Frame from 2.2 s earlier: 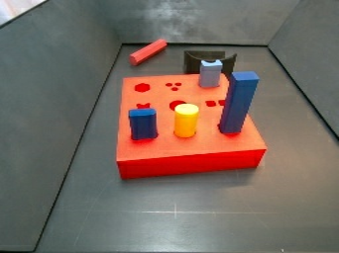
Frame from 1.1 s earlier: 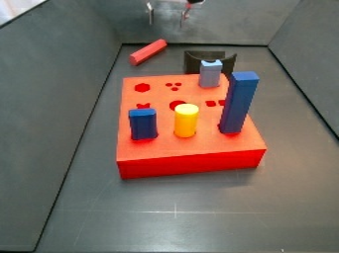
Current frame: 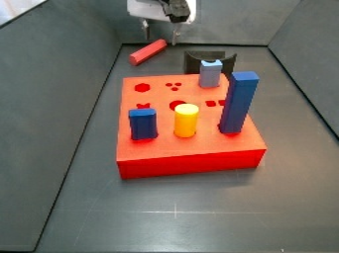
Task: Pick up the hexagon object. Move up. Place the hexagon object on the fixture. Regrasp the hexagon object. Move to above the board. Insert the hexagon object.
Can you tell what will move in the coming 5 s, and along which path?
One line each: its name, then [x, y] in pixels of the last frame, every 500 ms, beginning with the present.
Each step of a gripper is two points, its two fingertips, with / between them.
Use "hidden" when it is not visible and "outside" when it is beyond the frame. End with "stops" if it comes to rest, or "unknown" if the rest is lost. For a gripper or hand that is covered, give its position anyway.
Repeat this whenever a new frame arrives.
red hexagonal peg: [148, 52] [148, 52] [148, 52] [148, 52] [146, 49] [145, 40] [144, 31] [143, 19] [140, 7] [145, 1] [165, 3]
gripper: [173, 45]/[150, 41] [168, 51]/[145, 46] [162, 53]/[148, 50] [160, 52]/[150, 50] [158, 52]/[148, 49] [158, 43]/[148, 41] [159, 33]/[148, 32] [159, 20]/[148, 19] [158, 5]/[146, 5] outside [179, 2]/[164, 3]

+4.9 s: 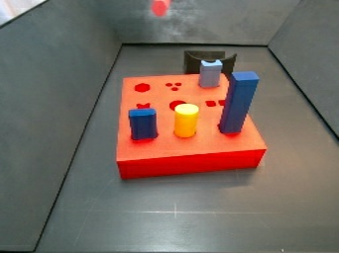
red hexagonal peg: [162, 3] [181, 3] [199, 3] [211, 3] [210, 1] [212, 8] [211, 27] [211, 40] [211, 47] [211, 52] [211, 52]
gripper: [176, 1]/[162, 1] [196, 8]/[180, 8] [212, 8]/[196, 10] [218, 3]/[203, 4] [219, 3]/[204, 3] [218, 14]/[203, 14] [215, 42]/[201, 42] [215, 61]/[202, 60] [225, 58]/[195, 57] [230, 35]/[198, 34] [237, 16]/[202, 14]

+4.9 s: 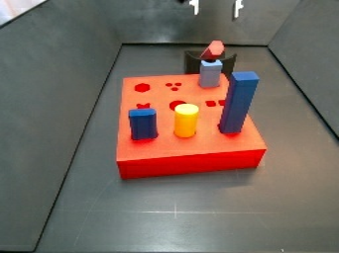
red hexagonal peg: [211, 52] [211, 52] [211, 52] [211, 52] [211, 52] [211, 52] [211, 52] [211, 52] [211, 52] [211, 52] [211, 35]
gripper: [234, 20]/[200, 18] outside outside outside outside outside outside outside [235, 29]/[199, 28] [230, 52]/[197, 52] [219, 45]/[204, 45]

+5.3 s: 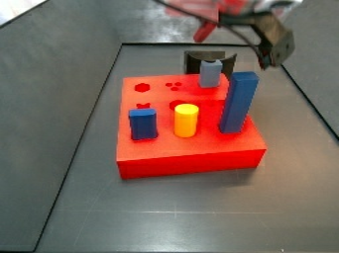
red hexagonal peg: [211, 23] [204, 2] [188, 1] [178, 2] [168, 2] [162, 4] [157, 12] [153, 22] [151, 39] [151, 45] [141, 44]
gripper: [218, 27]/[202, 27] outside outside outside outside outside outside outside [164, 22]/[143, 18] [163, 30]/[143, 27] [152, 29]/[132, 27]

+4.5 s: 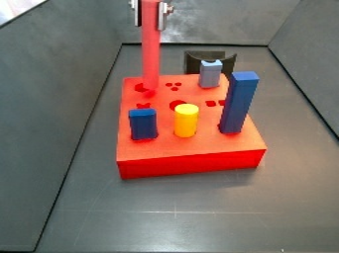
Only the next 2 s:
red hexagonal peg: [151, 45] [141, 44] [141, 47] [139, 50] [138, 52]
gripper: [163, 30]/[143, 27] [152, 29]/[132, 27] [151, 36]/[132, 34] [150, 35]/[131, 33] [148, 43]/[129, 40]

